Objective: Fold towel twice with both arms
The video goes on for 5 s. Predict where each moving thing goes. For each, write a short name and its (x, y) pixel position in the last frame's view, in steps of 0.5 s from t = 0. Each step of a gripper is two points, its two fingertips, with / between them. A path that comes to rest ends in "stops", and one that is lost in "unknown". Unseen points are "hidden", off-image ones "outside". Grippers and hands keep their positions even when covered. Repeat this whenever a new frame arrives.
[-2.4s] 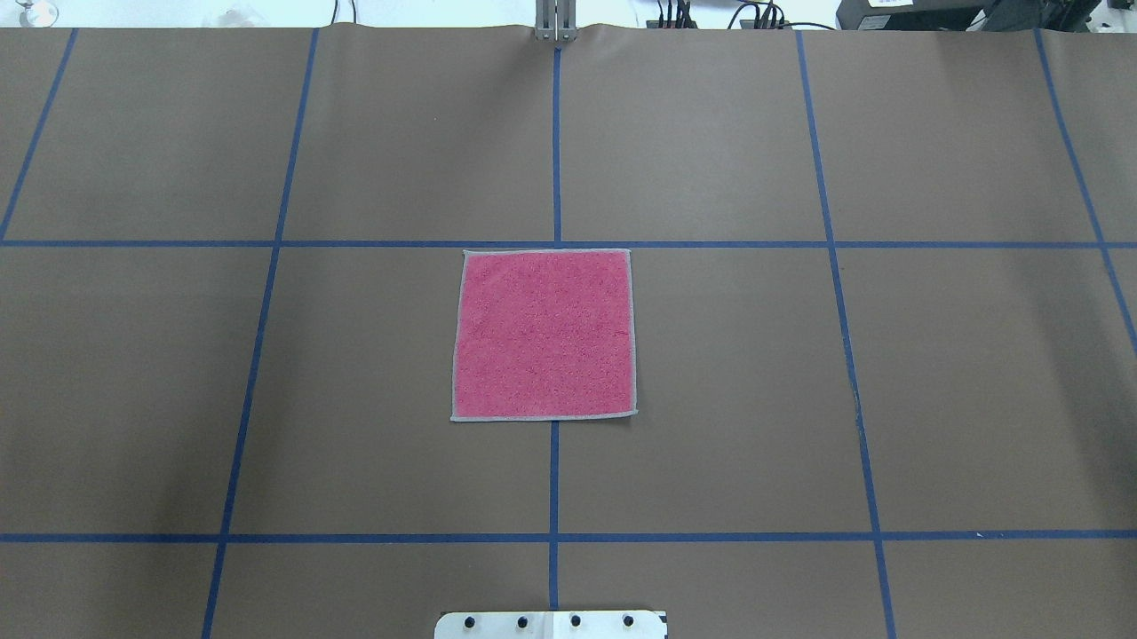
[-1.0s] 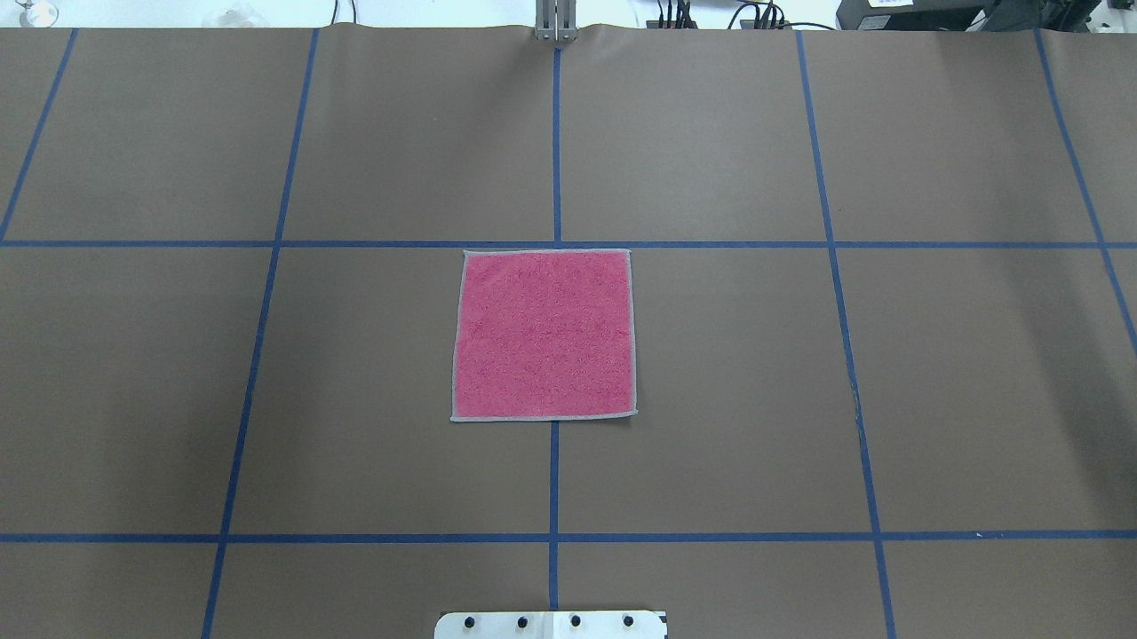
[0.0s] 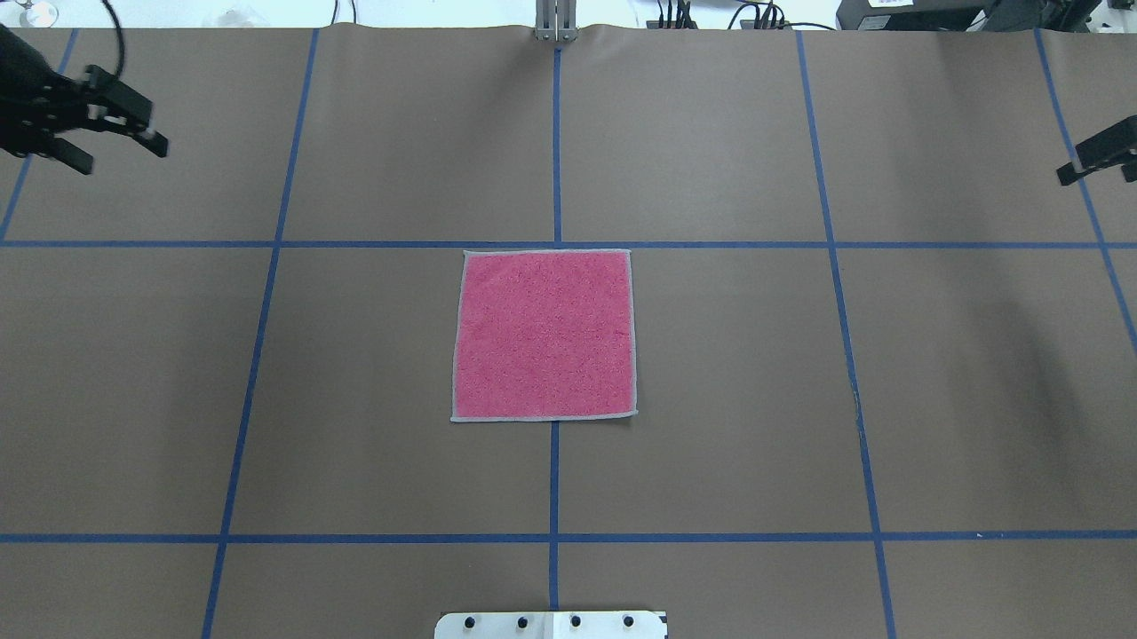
robot's left gripper: (89, 166)/(158, 152) (240, 218)/(311, 196) (297, 255)/(364, 231) (302, 260)/(370, 236) (303, 260)/(370, 236) (303, 260)/(370, 236) (302, 260)/(370, 236) (303, 260)/(371, 235) (323, 274)/(390, 248) (348, 298)/(413, 272) (385, 333)/(449, 307)
robot's right gripper: (1060, 179)/(1119, 175) (850, 209)/(912, 212) (692, 263)/(754, 281) (610, 323)/(669, 352) (592, 370)/(650, 395) (590, 386)/(644, 408) (596, 391)/(638, 408) (612, 398)/(612, 398) (608, 381)/(608, 382) (619, 359)/(619, 359) (620, 356)/(621, 356)

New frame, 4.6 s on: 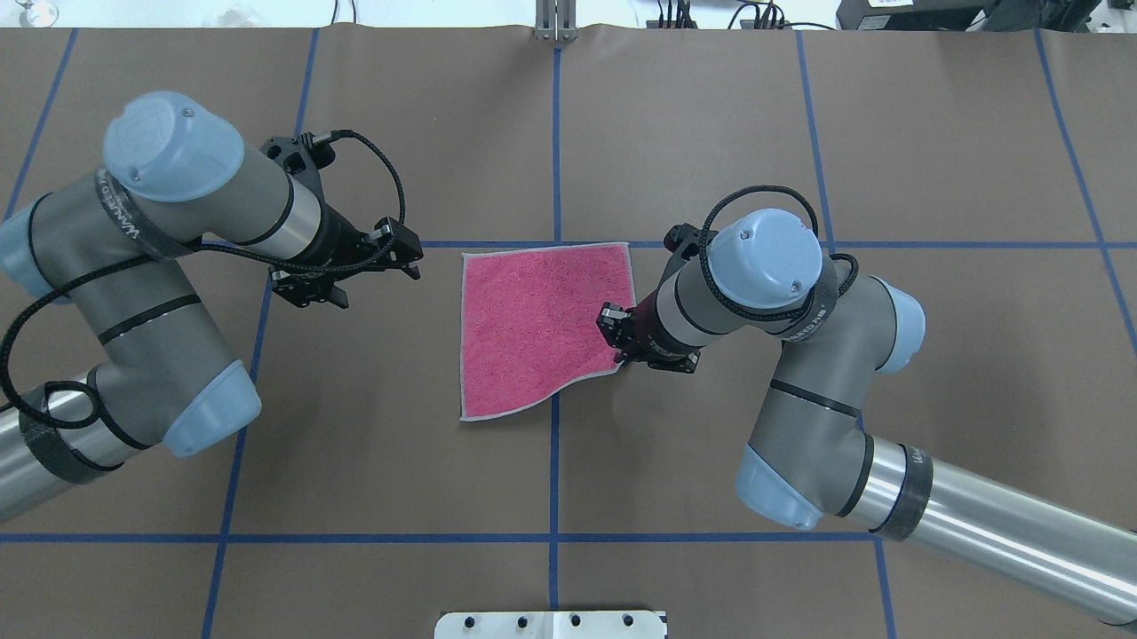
pink and grey towel: (542, 325) (542, 325) (542, 324) (542, 323) (542, 323) (543, 323) (545, 321) (548, 316) (550, 312) (551, 297) (555, 291)
robot's left gripper: (350, 301)/(415, 275) (394, 341)/(458, 314) (434, 388)/(495, 360) (445, 399)/(503, 371) (460, 417)/(518, 390) (473, 422)/(527, 397) (481, 415)/(525, 395) (507, 400)/(509, 400) (503, 377)/(504, 377) (484, 326)/(484, 326) (490, 296)/(491, 296)
robot's right gripper: (619, 358)/(620, 358) (620, 356)/(621, 356) (621, 355)/(622, 355) (622, 354)/(622, 354) (621, 353)/(622, 353) (622, 352)/(622, 353) (623, 349)/(624, 349) (625, 348)/(626, 348) (622, 345)/(623, 346) (628, 323)/(628, 323) (638, 293)/(639, 293)

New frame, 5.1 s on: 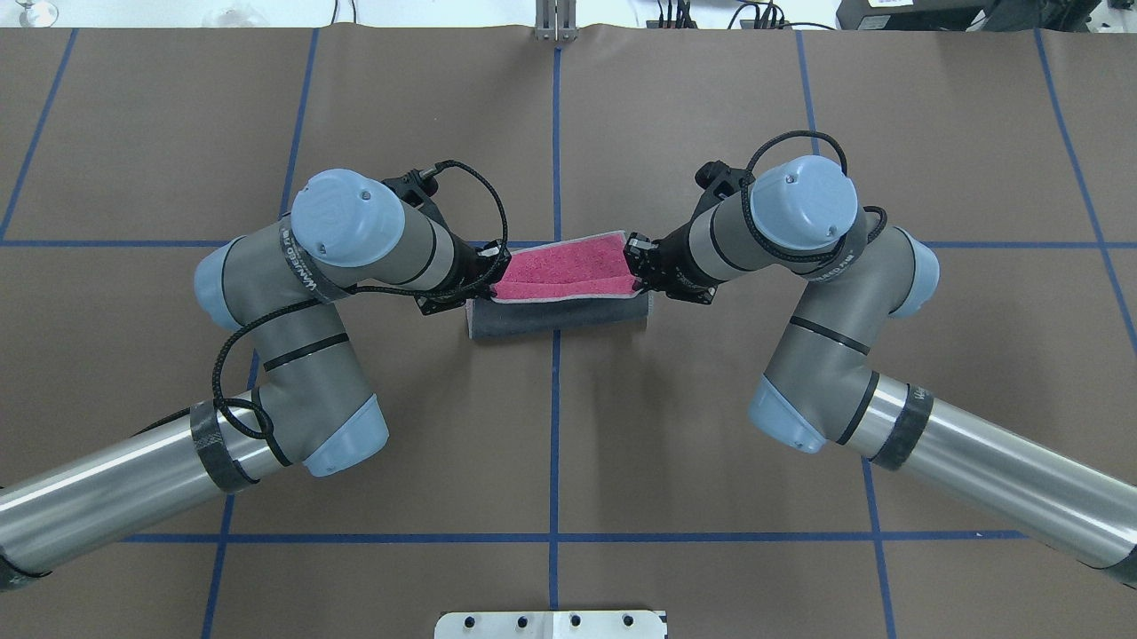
robot's left gripper: (490, 293)/(491, 293) (481, 287)/(482, 286) (479, 286)/(480, 286) (478, 285)/(478, 285) (478, 286)/(478, 285) (477, 285)/(479, 284) (455, 291)/(492, 259) (431, 263)/(479, 219) (372, 198)/(424, 153) (362, 194)/(415, 149) (361, 194)/(414, 149)
robot's right gripper: (636, 286)/(637, 286) (622, 271)/(623, 271) (634, 257)/(634, 257) (634, 254)/(634, 254) (625, 250)/(626, 250) (625, 249)/(626, 249) (614, 231)/(644, 250) (603, 215)/(656, 251) (615, 236)/(668, 272) (600, 275)/(655, 307) (598, 283)/(653, 313)

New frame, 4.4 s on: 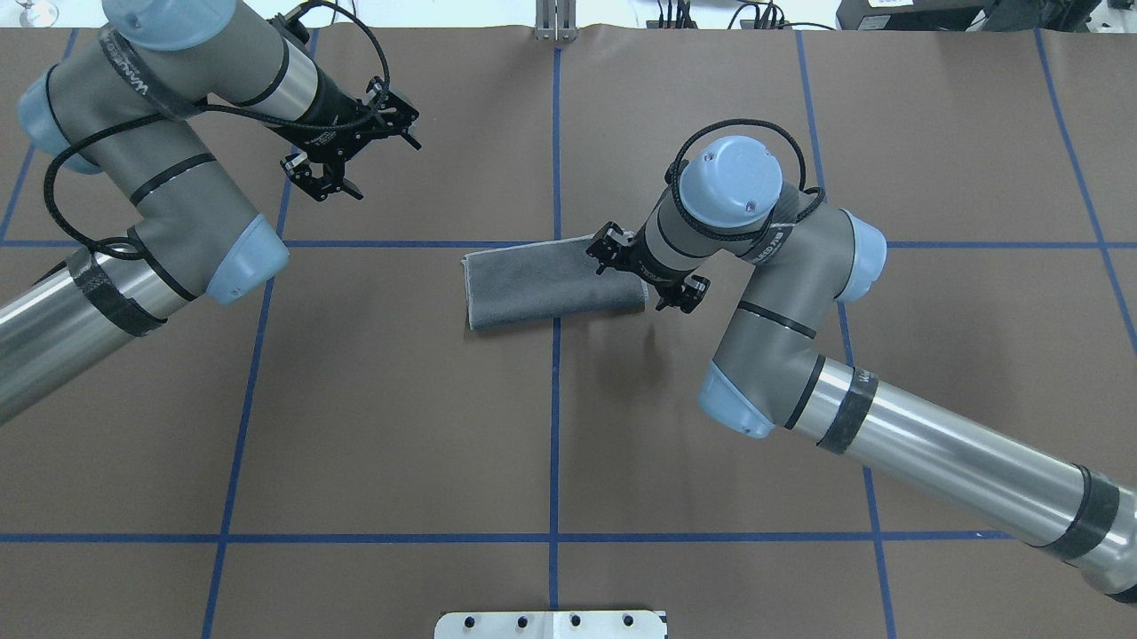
pink and grey towel: (556, 280) (556, 280) (556, 280) (554, 280) (553, 280) (552, 283) (549, 304) (537, 356) (511, 388) (499, 392) (494, 394)
robot's left gripper: (362, 193)/(415, 149) (361, 194)/(414, 149) (361, 194)/(414, 149) (361, 195)/(414, 150) (361, 193)/(414, 149) (361, 193)/(414, 148) (361, 193)/(413, 148) (355, 196)/(407, 153) (343, 204)/(396, 162) stops
robot's right gripper: (603, 270)/(658, 302) (598, 283)/(652, 313) (605, 274)/(659, 303) (610, 270)/(663, 296) (612, 272)/(653, 293) (625, 285)/(626, 286) (614, 308)/(616, 309) (547, 395)/(549, 395) (470, 420)/(472, 420) (448, 414)/(450, 415) (445, 394)/(478, 410)

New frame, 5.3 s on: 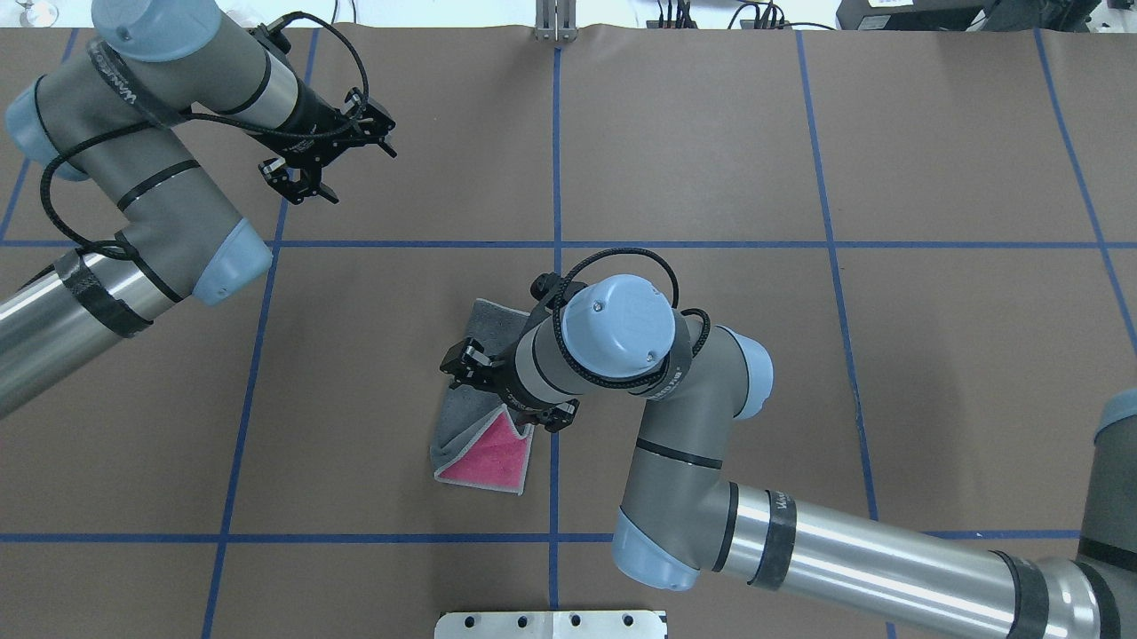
robot's right gripper: (456, 385)/(512, 416) (459, 374)/(520, 406) (462, 385)/(520, 420) (473, 396)/(502, 421) (484, 404)/(500, 417) (488, 406)/(501, 417) (496, 413)/(496, 413) (486, 432)/(487, 432) (497, 472)/(497, 472) (494, 479)/(514, 494) (487, 422)/(541, 464)

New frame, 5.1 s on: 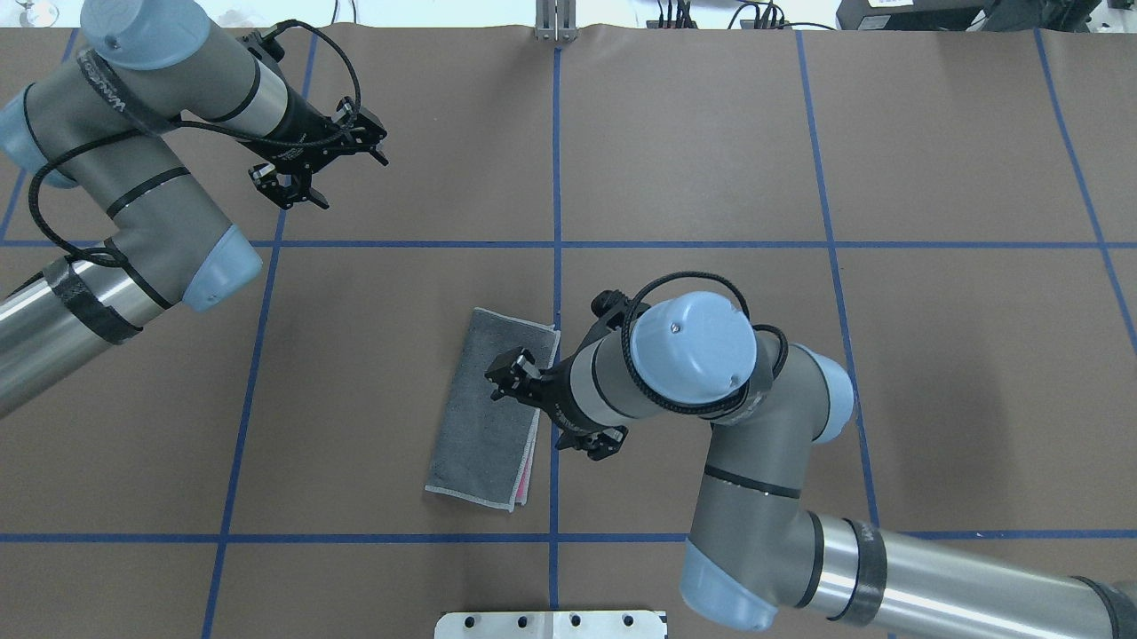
robot's left gripper: (329, 203)/(383, 164) (336, 227)/(392, 186) (370, 346)/(427, 304) (412, 441)/(468, 402) (405, 483)/(463, 447) (412, 494)/(466, 460) (421, 503)/(467, 476) (425, 501)/(466, 478) (440, 497)/(467, 481) (439, 495)/(464, 480) (425, 495)/(464, 472)
robot's right gripper: (499, 393)/(558, 438) (568, 296)/(631, 335) (622, 249)/(686, 280) (640, 242)/(705, 270) stops

